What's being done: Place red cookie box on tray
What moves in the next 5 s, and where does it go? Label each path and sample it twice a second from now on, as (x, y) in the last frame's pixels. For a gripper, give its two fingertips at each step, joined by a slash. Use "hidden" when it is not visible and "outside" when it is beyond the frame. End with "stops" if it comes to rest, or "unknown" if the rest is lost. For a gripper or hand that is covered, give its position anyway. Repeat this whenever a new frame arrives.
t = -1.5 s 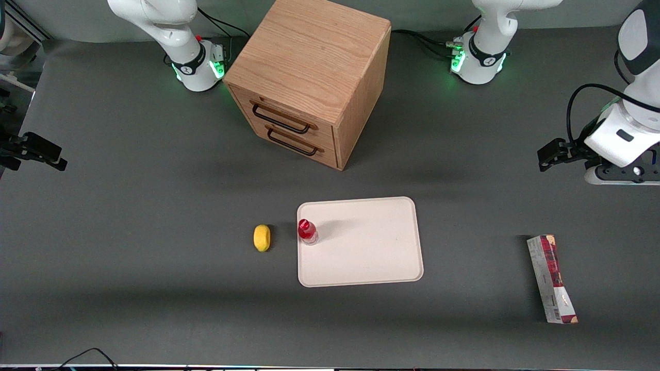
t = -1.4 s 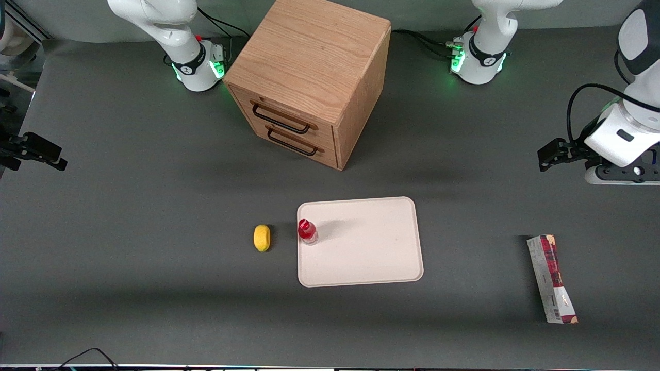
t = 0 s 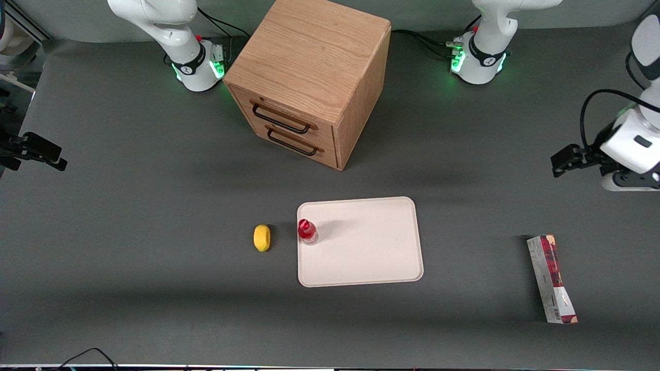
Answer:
red cookie box: (552, 279) (552, 279) (552, 279) (552, 279) (552, 279) (553, 279) (560, 277) (599, 225) (586, 180) (495, 180) (426, 202)
gripper: (556, 174)/(600, 173) (572, 218)/(615, 219) (554, 254)/(592, 254) (542, 268)/(577, 270) (530, 273)/(562, 275) (539, 276)/(550, 277) (550, 274)/(555, 275) (587, 214)/(593, 215) (582, 178)/(588, 178) (486, 178)/(492, 177) (416, 200)/(421, 200)

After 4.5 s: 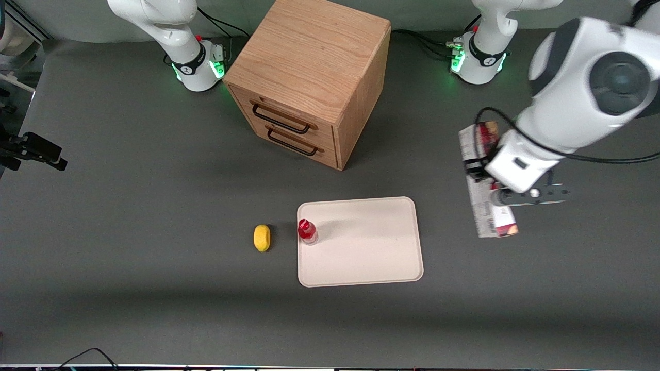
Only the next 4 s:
red cookie box: (488, 180) (425, 204) (411, 233) (405, 238) stops
gripper: (478, 179)/(484, 178) (415, 202)/(419, 202) (405, 230)/(410, 230) (399, 235)/(403, 234) (394, 235)/(408, 235) (388, 236)/(417, 236) (414, 216)/(448, 217) (503, 180)/(545, 179) (550, 153)/(593, 152)

